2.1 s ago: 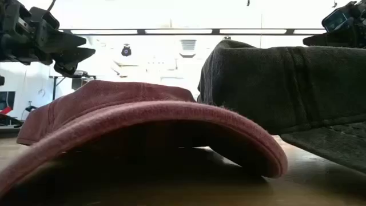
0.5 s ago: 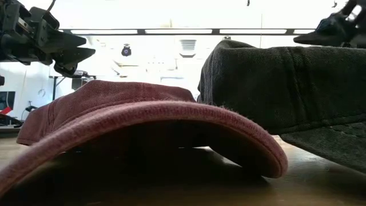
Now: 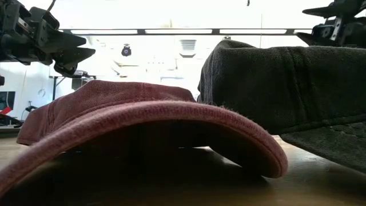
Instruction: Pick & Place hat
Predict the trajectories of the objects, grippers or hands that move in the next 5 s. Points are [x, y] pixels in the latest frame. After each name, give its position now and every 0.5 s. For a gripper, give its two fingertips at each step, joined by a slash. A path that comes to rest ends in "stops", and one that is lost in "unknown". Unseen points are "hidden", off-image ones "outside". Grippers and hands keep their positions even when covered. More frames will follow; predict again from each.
dark gray baseball cap: [317, 100] [317, 100] [317, 100] [313, 102] [273, 112] [177, 116] [177, 116] [174, 115] [159, 111] [148, 112] [137, 98]
dark gray baseball cap: hidden hidden hidden hidden hidden [363, 120] [363, 120] [357, 121] [346, 120] [342, 120] [342, 120]
red baseball cap: [137, 130] [137, 130] [137, 130] [132, 130] [97, 127] [53, 125] [53, 125] [52, 125] [46, 124] [43, 124] [40, 124]
robot's right gripper: [304, 13]/[298, 32] [314, 22]/[324, 45] outside outside outside [304, 74]/[332, 98] [256, 100]/[282, 120] [240, 127]/[263, 146] [209, 98]/[224, 117] [195, 92]/[204, 103] [194, 78]/[194, 78]

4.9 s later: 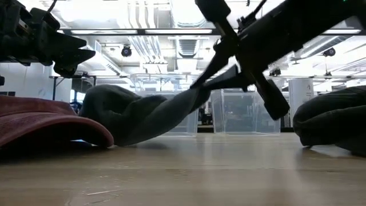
dark gray baseball cap: [140, 115] [127, 31] [178, 55] [229, 79] [247, 96] [246, 102] [248, 105] stops
robot's right gripper: [194, 88]/[194, 89] outside outside [274, 42]/[274, 42] [264, 58]/[264, 58] [258, 61]/[265, 65] [289, 27]/[298, 37] outside outside outside outside

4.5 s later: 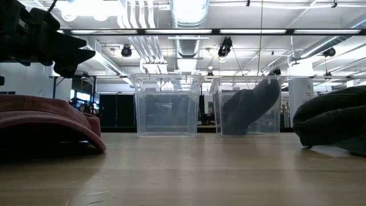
dark gray baseball cap: [342, 120] [338, 120] [334, 121] [333, 121] [333, 121] [301, 130] [291, 132] [288, 131] [286, 130] [251, 128] [216, 125]
robot's right gripper: outside outside outside outside [325, 109]/[339, 111] [286, 113]/[291, 134] [305, 41]/[315, 56] outside outside [337, 89]/outside [265, 118]/[279, 137]

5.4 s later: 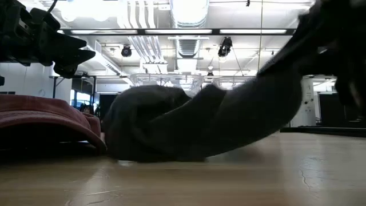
dark gray baseball cap: [200, 117] [203, 25] [249, 25] [244, 52] [239, 78] [236, 97] stops
robot's right gripper: [259, 79]/[260, 80] outside outside [267, 47]/[267, 47] [244, 68]/[244, 68] [237, 59]/[241, 62] [231, 20]/[239, 28] [229, 0]/[238, 13] outside/[233, 6] outside [114, 40]/[128, 68]

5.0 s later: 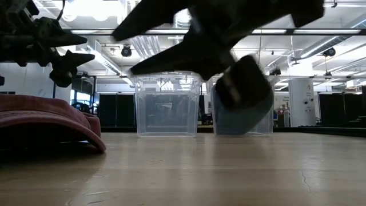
red baseball cap: [38, 125] [37, 124] [36, 123] [39, 122] [44, 121] [48, 120] [87, 102] [134, 79] [168, 83] [163, 107] [168, 109]
robot's left gripper: [93, 58]/[87, 44] [91, 58]/[89, 40] [61, 45]/[53, 21] [65, 62]/[63, 39] [18, 110]/[22, 90] [47, 120]/[52, 101] [92, 25]/[91, 1] outside outside outside outside
robot's right gripper: [114, 40]/[128, 68] [25, 91]/[29, 120] [53, 106]/[68, 129] [52, 102]/[65, 124] [63, 103]/[73, 122] [67, 99]/[77, 115] [117, 46]/[117, 46] outside [172, 61]/[172, 61] [168, 38]/[178, 48] outside

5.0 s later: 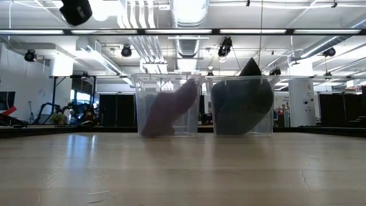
robot's left gripper: outside outside [74, 12]/outside [84, 48]/[75, 31] [87, 45]/[80, 29] [87, 46]/[80, 30] [87, 46]/[80, 30] [86, 46]/[80, 30] [92, 47]/[84, 39] [93, 54]/[86, 47] [94, 57]/[86, 50]
robot's right gripper: outside outside/[257, 1] outside [247, 11]/[248, 33] [238, 16]/[235, 33] [271, 18]/[264, 34] [278, 35]/[271, 49] stops

